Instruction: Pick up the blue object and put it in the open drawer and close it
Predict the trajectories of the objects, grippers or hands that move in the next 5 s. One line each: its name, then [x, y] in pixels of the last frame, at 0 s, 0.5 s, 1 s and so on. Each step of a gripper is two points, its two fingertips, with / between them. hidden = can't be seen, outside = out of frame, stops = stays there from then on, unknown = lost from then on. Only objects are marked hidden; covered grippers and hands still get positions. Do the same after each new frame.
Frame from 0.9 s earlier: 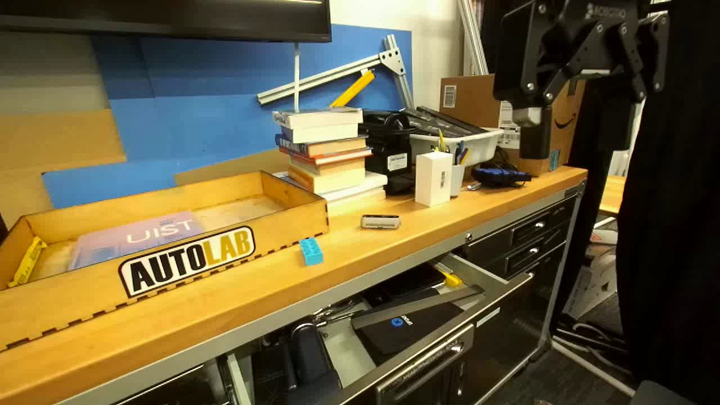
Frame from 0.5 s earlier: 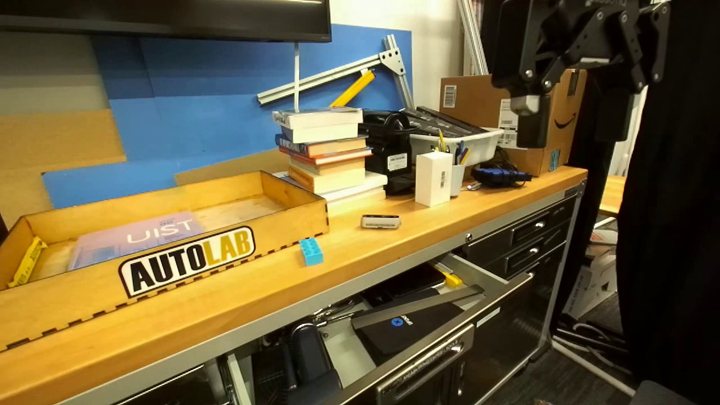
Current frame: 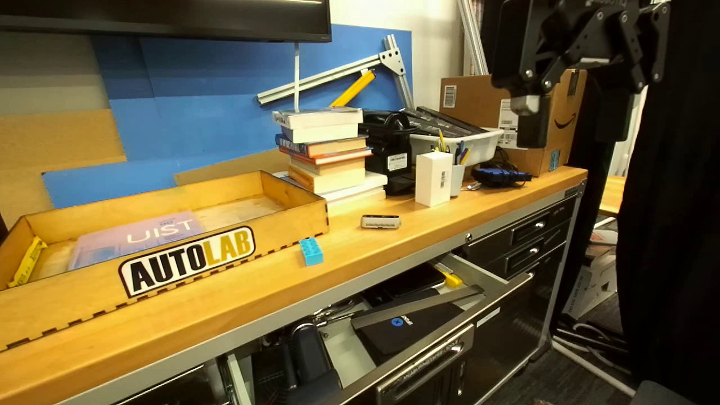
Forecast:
blue toy brick: [312, 251] [312, 251] [312, 251] [312, 251] [312, 251] [312, 251] [312, 251] [330, 260] [361, 274] [388, 291] [409, 323]
gripper: [607, 139]/[534, 146] [607, 141]/[534, 148] [482, 161]/[418, 171] [378, 202]/[318, 214] [342, 224]/[288, 231] [339, 238]/[289, 246] [336, 254]/[293, 261] [325, 250]/[307, 253] [353, 265]/[333, 267] [405, 296]/[385, 297] [425, 305]/[389, 301]

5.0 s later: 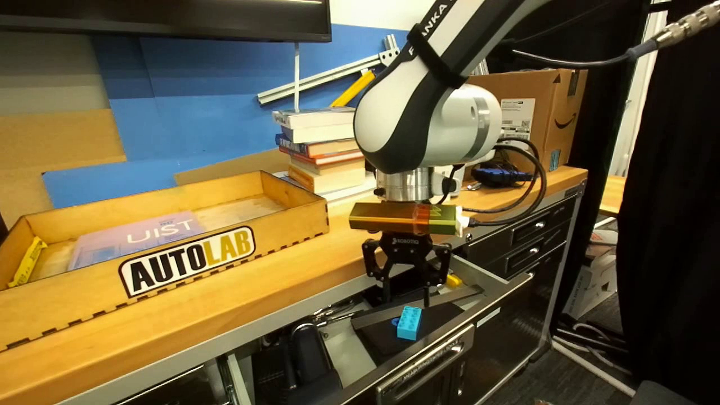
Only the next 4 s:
blue toy brick: [409, 323] [408, 323] [408, 323] [398, 314] [387, 305] hidden hidden hidden hidden
black metal drawer: [388, 341] [388, 341] [388, 341] [376, 336] [363, 332] [352, 324] [346, 319] stops
gripper: [425, 305]/[389, 301] [486, 319]/[423, 321] [519, 376]/[453, 385] outside [493, 393]/[435, 385] [466, 341]/[418, 333] [459, 334]/[414, 328] [453, 328]/[412, 320] [440, 300]/[394, 291]

